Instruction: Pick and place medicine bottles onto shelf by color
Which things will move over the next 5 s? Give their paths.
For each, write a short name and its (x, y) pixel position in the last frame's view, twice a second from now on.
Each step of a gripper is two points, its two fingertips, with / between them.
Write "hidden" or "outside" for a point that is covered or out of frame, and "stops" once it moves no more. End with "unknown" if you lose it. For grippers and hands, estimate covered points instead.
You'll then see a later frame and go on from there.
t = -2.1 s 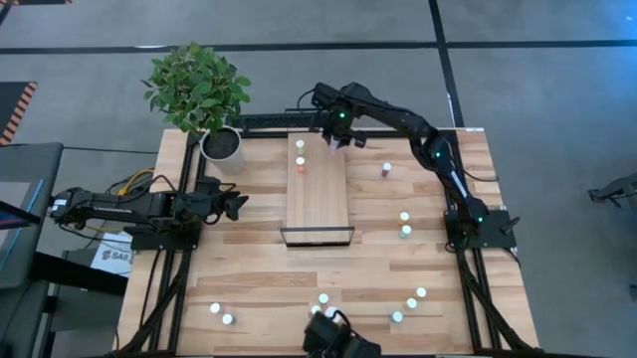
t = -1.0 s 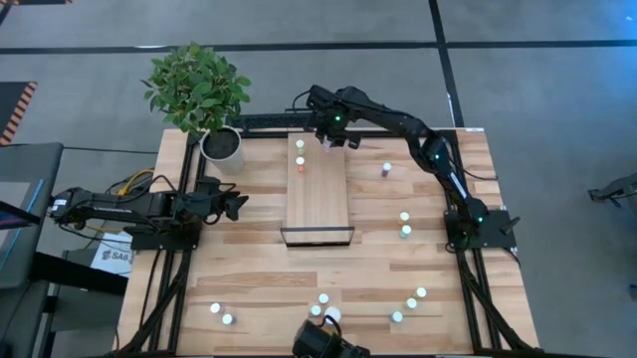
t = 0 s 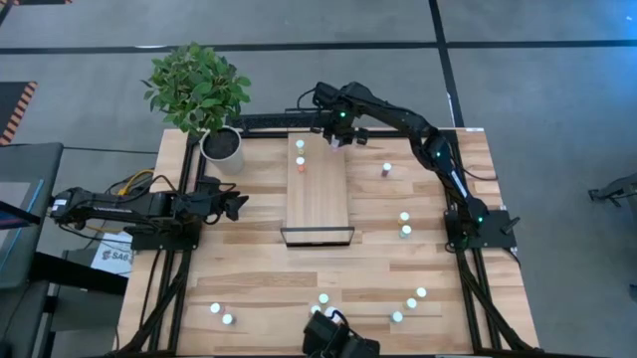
purple medicine bottle: (386, 170) (386, 170) (386, 170) (386, 170) (386, 170) (386, 170) (385, 170) (380, 168) (370, 167) (360, 165) (345, 167)
robot's right gripper: (328, 144)/(337, 147) (325, 147)/(336, 150) (325, 145)/(342, 149) (343, 143)/(361, 145) (365, 165)/(383, 170) (376, 168)/(393, 174) (376, 166)/(391, 171) (380, 167)/(385, 169) (370, 166)/(377, 168) (356, 162)/(364, 165) (340, 166)/(347, 167)

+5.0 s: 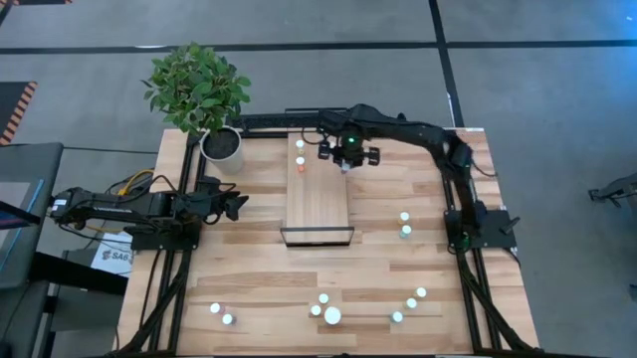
purple medicine bottle: (345, 167) (333, 166) stops
robot's right gripper: (340, 166)/(347, 167) (328, 166)/(336, 166) (331, 163)/(339, 163) (329, 161)/(338, 162) (327, 161)/(340, 161) (329, 156)/(346, 157) (347, 159)/(364, 159) (370, 178)/(387, 179) (387, 197)/(405, 199) (397, 211)/(413, 214) (394, 217)/(410, 220)

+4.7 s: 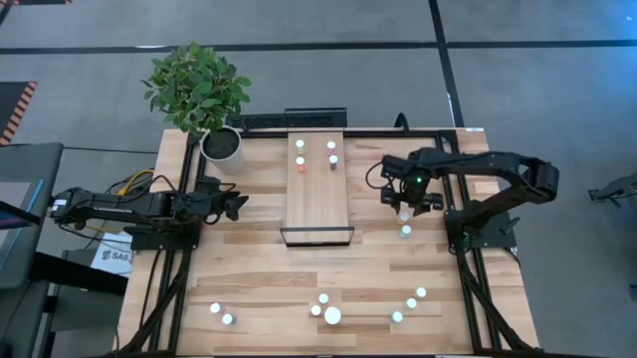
yellow-orange medicine bottle: (403, 219) (403, 219) (403, 218) (401, 216) (395, 202) (379, 196) (359, 188) (342, 183) (332, 181) (329, 179) hidden
robot's right gripper: (396, 215)/(412, 218) (393, 218)/(409, 221) (394, 217)/(407, 219) (395, 216)/(403, 217) (388, 203)/(396, 205) (371, 198)/(379, 198) (352, 191)/(360, 189) (339, 188)/(346, 185) (327, 186)/(333, 182) stops

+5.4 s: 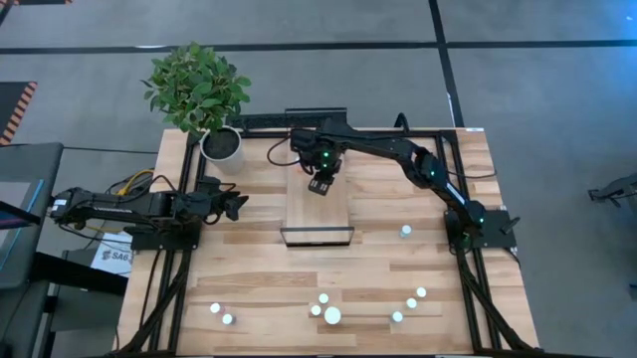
yellow-orange medicine bottle: hidden hidden hidden (331, 183) (335, 176) (370, 180) (390, 194) (392, 200) (388, 197) stops
robot's right gripper: (325, 184)/(329, 176) (322, 187)/(325, 179) (324, 190)/(327, 183) (331, 192)/(336, 185) (330, 183)/(337, 178) (371, 186)/(379, 182) (388, 207)/(396, 206) (386, 204)/(395, 206) (382, 201)/(392, 203) (381, 200)/(395, 202) (383, 189)/(398, 191)

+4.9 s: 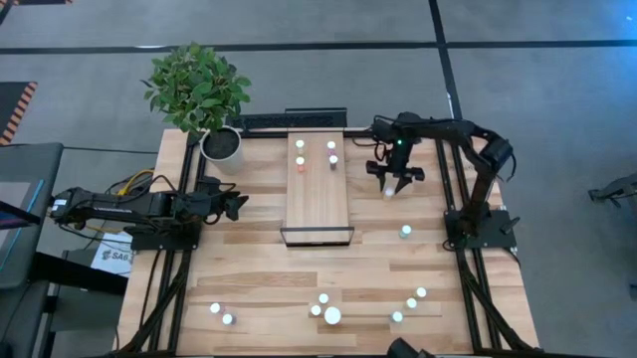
yellow-orange medicine bottle: (388, 194) (388, 194) (388, 194) (388, 194) (388, 193) (385, 188) (373, 179) (361, 182) hidden hidden hidden
robot's right gripper: (382, 191)/(397, 193) (383, 191)/(398, 192) (382, 193)/(397, 193) (382, 196)/(395, 197) (383, 196)/(392, 196) (380, 188)/(388, 189) (366, 179)/(374, 179) (350, 186)/(357, 185) (335, 189)/(341, 185) (331, 186)/(336, 180) (331, 187)/(333, 180)

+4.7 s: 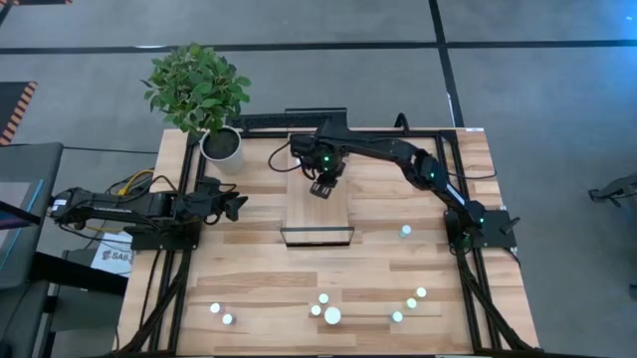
robot's right gripper: (332, 186)/(335, 179) (330, 185)/(331, 178) (332, 181)/(331, 174) (331, 178)/(330, 170) (329, 180)/(329, 172) (328, 181)/(328, 172) (325, 180)/(325, 169) (327, 176)/(326, 165) (329, 173)/(330, 161) (339, 158)/(347, 151) (378, 174)/(390, 171)

